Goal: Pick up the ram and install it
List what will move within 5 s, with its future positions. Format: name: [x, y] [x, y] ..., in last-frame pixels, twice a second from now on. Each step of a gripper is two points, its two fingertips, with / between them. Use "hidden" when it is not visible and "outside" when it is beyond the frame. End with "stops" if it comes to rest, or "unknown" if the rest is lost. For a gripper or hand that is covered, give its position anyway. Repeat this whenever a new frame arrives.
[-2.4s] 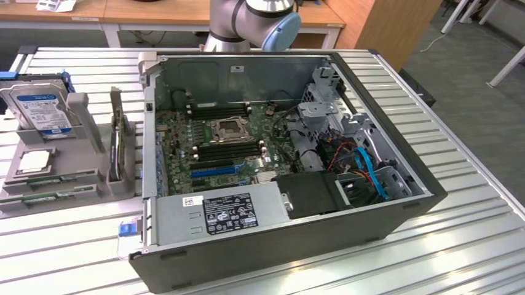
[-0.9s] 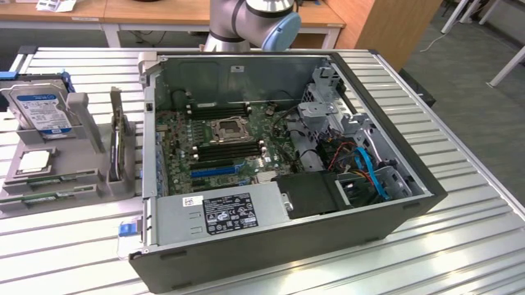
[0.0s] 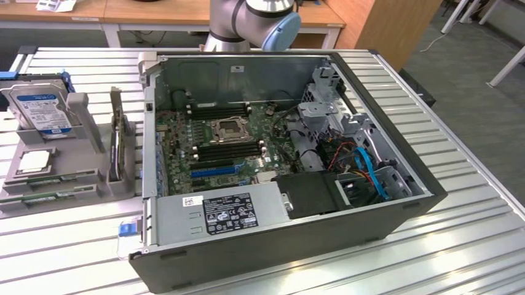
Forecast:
black two-finger gripper: outside outside outside outside [1, 120]/[4, 109] [7, 131]/[12, 120] [12, 139]/[17, 127] [16, 143]/[21, 131] [19, 147]/[23, 135] [23, 151]/[27, 139] [25, 154]/[29, 143]

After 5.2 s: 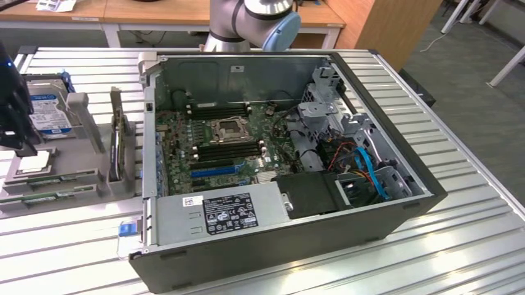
black two-finger gripper: [26, 156]/[30, 144] [29, 158]/[33, 147] [31, 161]/[35, 150] [34, 164]/[37, 153] [36, 167]/[39, 156] [38, 169]/[41, 157] [40, 171]/[43, 159] [41, 173]/[45, 161] [42, 176]/[46, 163] stops

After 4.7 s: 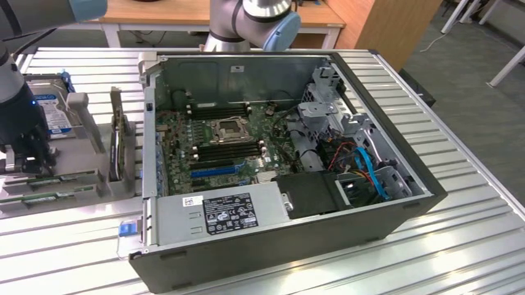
black two-finger gripper: [43, 178]/[47, 166] [42, 180]/[46, 167] [42, 181]/[46, 169] [41, 183]/[45, 171] [40, 186]/[44, 173] [39, 188]/[43, 176] [39, 191]/[43, 178] [40, 192]/[44, 180] [40, 193]/[44, 180] [42, 194]/[45, 182] [43, 195]/[47, 183]

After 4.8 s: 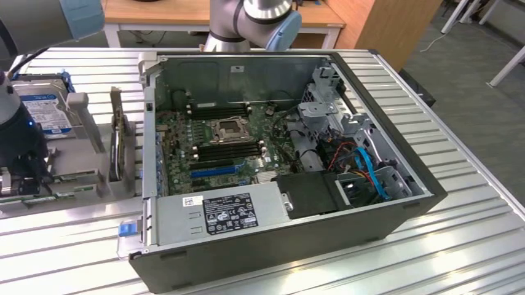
black two-finger gripper: [43, 195]/[46, 183] [44, 196]/[47, 184] [45, 197]/[49, 185] [46, 197]/[50, 185] [48, 197]/[52, 185] [53, 197]/[56, 184] [56, 196]/[59, 184] stops

